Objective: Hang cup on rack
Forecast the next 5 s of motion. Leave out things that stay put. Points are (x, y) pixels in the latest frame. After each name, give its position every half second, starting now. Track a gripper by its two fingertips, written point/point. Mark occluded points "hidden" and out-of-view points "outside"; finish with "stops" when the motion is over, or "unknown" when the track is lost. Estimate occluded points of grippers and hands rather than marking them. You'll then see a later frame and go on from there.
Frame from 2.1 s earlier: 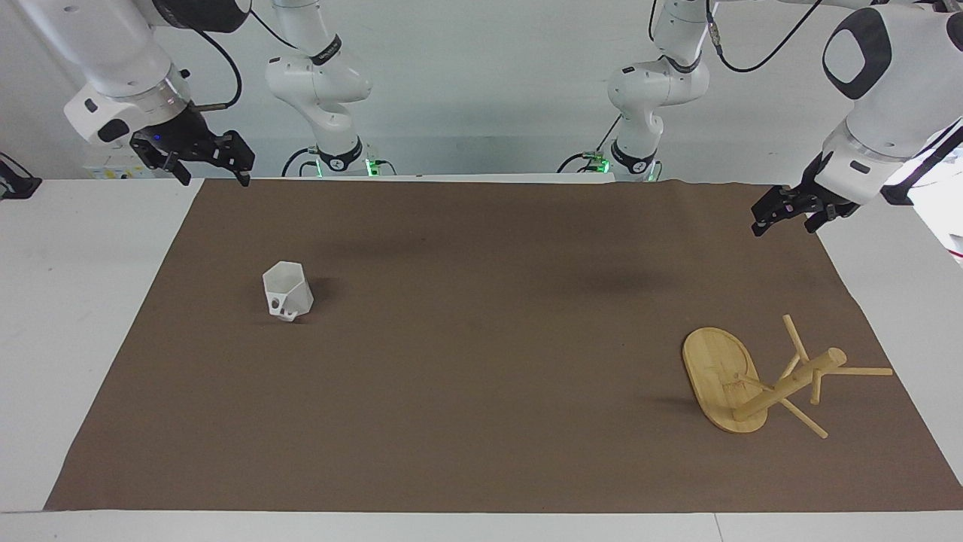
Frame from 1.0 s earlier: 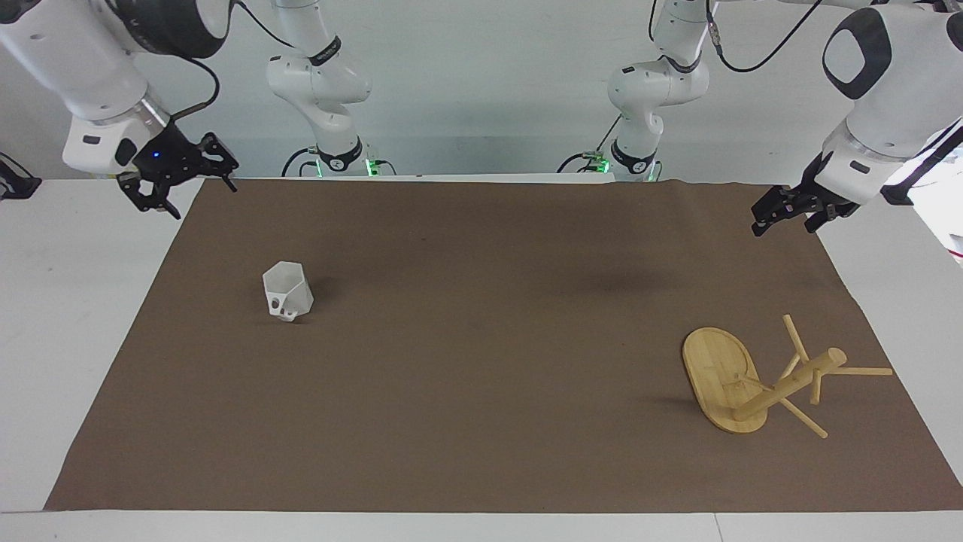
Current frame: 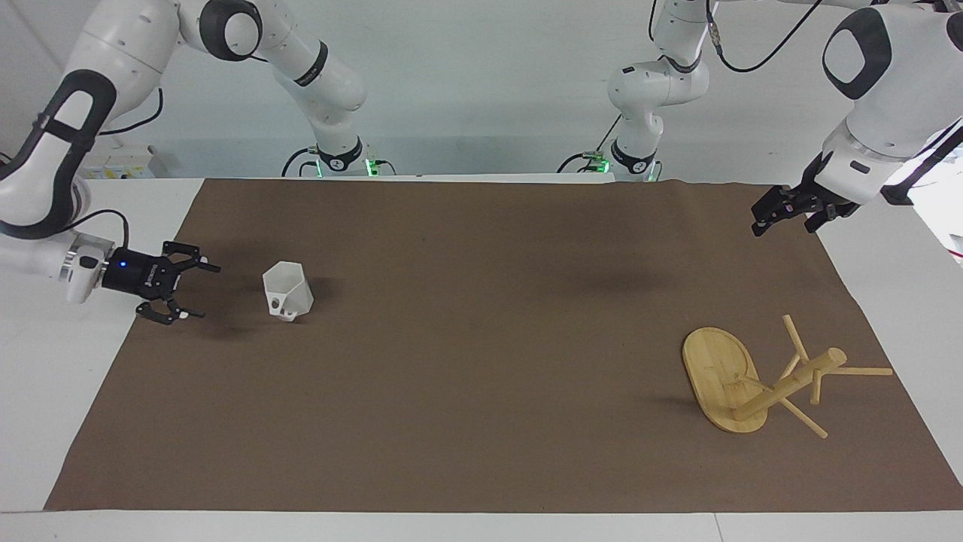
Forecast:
white faceted cup: (287, 291) (287, 291) (288, 291) (290, 291) (292, 291) (292, 291) (304, 288) (408, 299) (501, 297) (547, 288) (556, 282)
robot's left gripper: (760, 231)/(809, 227) (760, 231)/(809, 227) (760, 231)/(809, 227) (760, 231)/(809, 227) (760, 231)/(809, 227) (760, 231)/(809, 227) (760, 231)/(809, 227) (757, 218)/(804, 211) (687, 218)/(733, 206) (617, 240)/(660, 224) (577, 263)/(619, 248)
robot's right gripper: (210, 315)/(223, 274) (248, 314)/(256, 279) (274, 311)/(280, 277) (287, 305)/(292, 272) (296, 312)/(301, 279) (307, 311)/(311, 279) (322, 308)/(324, 281) (416, 323)/(418, 291) (522, 319)/(526, 285) (558, 310)/(565, 279) (562, 308)/(569, 278)

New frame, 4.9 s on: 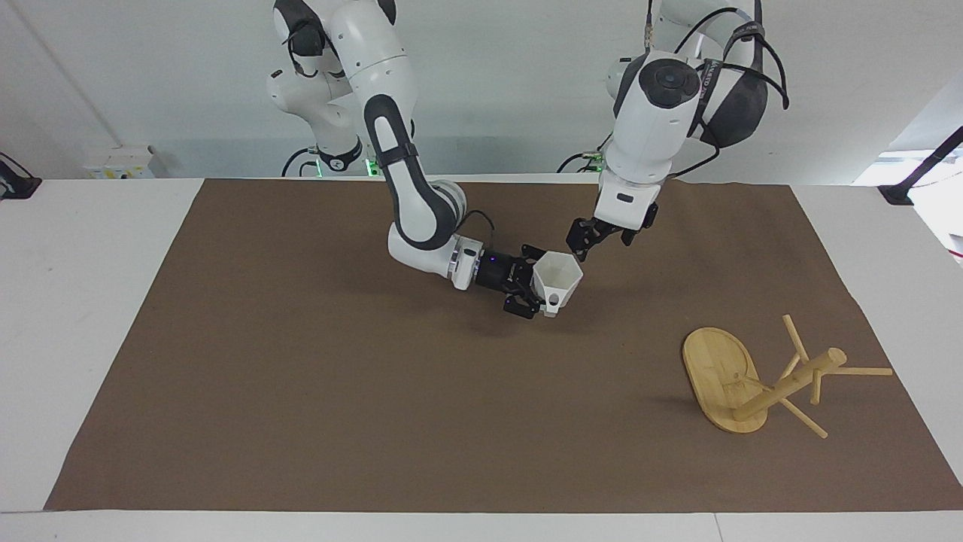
white faceted cup: (557, 282) (556, 284) (555, 285) (555, 285) (559, 293) (618, 317) (659, 332) (687, 356) (713, 371) (728, 375) (739, 393)
robot's left gripper: (582, 259)/(624, 244) (565, 270)/(605, 257) (568, 272)/(574, 270) (570, 272)/(572, 271) (573, 279)/(576, 278) (634, 298)/(635, 297) (662, 312)/(663, 311) (684, 335)/(684, 334) (709, 351)/(709, 350) (718, 352)/(718, 351) (728, 355)/(727, 348)
robot's right gripper: (563, 307)/(570, 278) (562, 308)/(569, 278) (561, 309)/(568, 280) (560, 310)/(568, 280) (530, 327)/(539, 290) (402, 346)/(410, 307) (287, 319)/(295, 276) (227, 234)/(257, 191) (211, 186)/(266, 170) (201, 191)/(256, 187) (187, 192)/(244, 191)

